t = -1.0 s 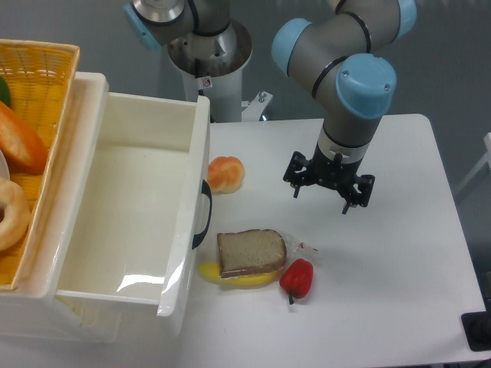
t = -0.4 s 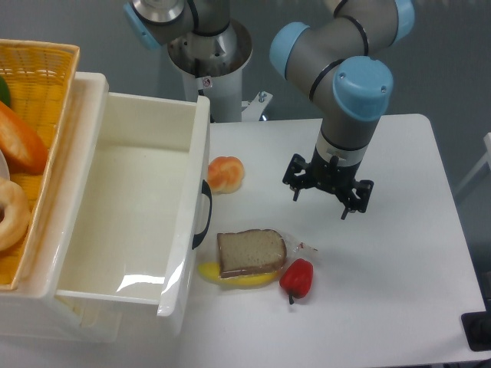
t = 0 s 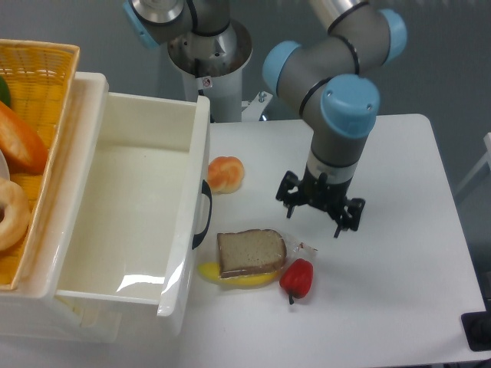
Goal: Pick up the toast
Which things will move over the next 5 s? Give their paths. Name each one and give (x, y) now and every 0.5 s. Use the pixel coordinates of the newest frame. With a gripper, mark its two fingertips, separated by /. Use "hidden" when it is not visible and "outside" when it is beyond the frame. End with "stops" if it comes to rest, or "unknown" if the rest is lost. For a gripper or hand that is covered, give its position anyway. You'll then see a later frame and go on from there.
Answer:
plastic-wrapped toast slice: (252, 252) (252, 252) (252, 252) (252, 252) (252, 252) (252, 252) (252, 251) (252, 251) (254, 250) (259, 247) (273, 236)
gripper: (336, 233)/(293, 215) (306, 260)/(266, 237) (288, 250)/(256, 223) (306, 240)/(272, 216) (314, 250)/(287, 219) (315, 256)/(295, 221) (308, 262)/(289, 227) (305, 259)/(290, 232) (297, 249)/(293, 241) (295, 242)/(295, 242) (309, 216)/(309, 216)

